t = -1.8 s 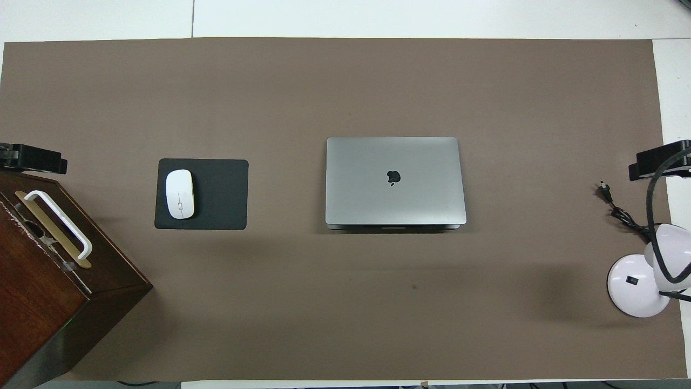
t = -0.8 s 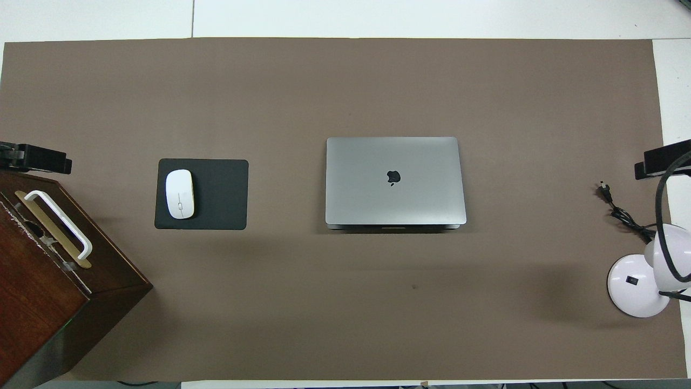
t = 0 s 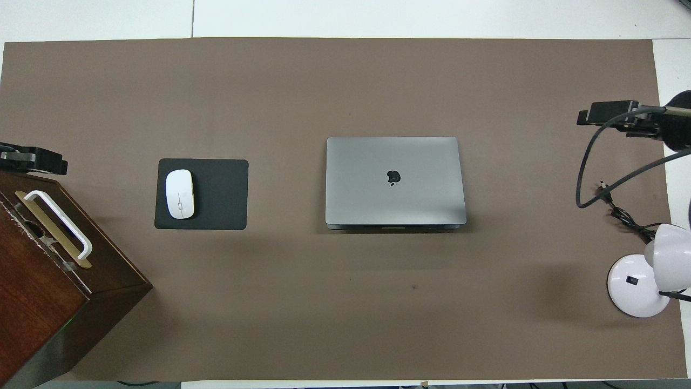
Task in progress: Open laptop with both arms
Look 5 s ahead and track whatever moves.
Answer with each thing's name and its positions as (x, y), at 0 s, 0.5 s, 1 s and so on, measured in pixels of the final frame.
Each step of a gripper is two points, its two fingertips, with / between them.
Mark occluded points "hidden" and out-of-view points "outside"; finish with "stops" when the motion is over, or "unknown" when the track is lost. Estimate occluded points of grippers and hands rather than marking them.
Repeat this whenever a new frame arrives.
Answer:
robot's left gripper: (60, 166)/(18, 164) (45, 171)/(45, 171) (86, 159)/(85, 159) (168, 201)/(168, 201) (214, 211)/(214, 210) (259, 207)/(259, 206) (297, 214)/(297, 214) (316, 230)/(316, 229) (327, 227)/(326, 227) (329, 223)/(329, 223) (332, 221)/(331, 221)
robot's right gripper: (629, 128)/(582, 117) (539, 148)/(513, 124) (477, 201)/(463, 170) (464, 238)/(455, 203) (435, 253)/(424, 220) (430, 250)/(418, 218) (430, 239)/(418, 208) (429, 235)/(417, 204) (430, 233)/(418, 202) (429, 232)/(417, 201) (433, 224)/(420, 194)

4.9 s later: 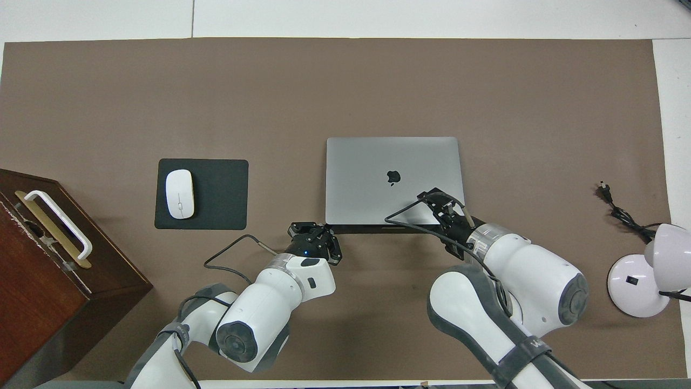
silver laptop: (395, 183) (396, 183) (397, 182) (396, 181) (396, 174) (396, 162) stops
robot's left gripper: (331, 221)/(331, 221) (334, 219)/(334, 219) (334, 219)/(334, 219) (334, 219)/(334, 219) (334, 219)/(334, 219) (334, 219)/(334, 219) (334, 219)/(334, 219) (337, 214)/(337, 214) (328, 202)/(328, 202) (293, 192)/(292, 192) (219, 170)/(219, 170)
robot's right gripper: (433, 227)/(421, 196) (430, 216)/(418, 184) (424, 190)/(411, 158) (421, 151)/(407, 119) (433, 115)/(421, 80) (439, 105)/(428, 69) (421, 102)/(410, 66) (442, 11)/outside outside outside outside/(631, 84)

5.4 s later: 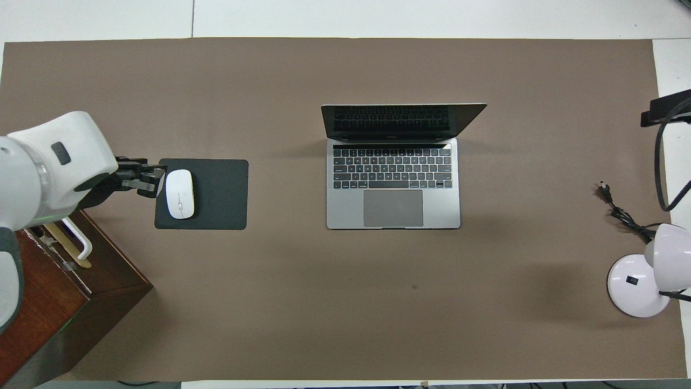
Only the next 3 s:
robot's left gripper: (160, 168)/(142, 163) (89, 173)/(31, 167) (37, 177)/outside (42, 170)/outside (45, 174)/outside stops
robot's right gripper: outside/(648, 118) (679, 143)/(621, 139) (665, 144)/(605, 141) (673, 135)/(611, 133) (663, 162)/(601, 161) (661, 173)/(600, 172) (662, 173)/(601, 172)

